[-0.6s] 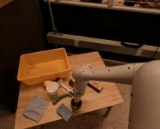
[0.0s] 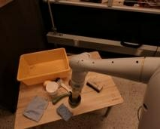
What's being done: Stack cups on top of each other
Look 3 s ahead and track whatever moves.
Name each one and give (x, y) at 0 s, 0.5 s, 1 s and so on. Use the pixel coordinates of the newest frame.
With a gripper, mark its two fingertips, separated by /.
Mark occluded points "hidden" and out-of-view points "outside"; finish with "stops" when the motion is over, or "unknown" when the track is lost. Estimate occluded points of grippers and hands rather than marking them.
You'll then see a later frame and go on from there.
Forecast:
dark green cup: (74, 101) (68, 93) (63, 86) (59, 83) (55, 83) (53, 83) (52, 84)
robot's right gripper: (74, 98)/(74, 94) (65, 92)/(66, 88) (62, 84)/(63, 80) (60, 80)/(60, 76) (56, 81)/(56, 77) (53, 81)/(54, 77) (51, 85)/(54, 75)

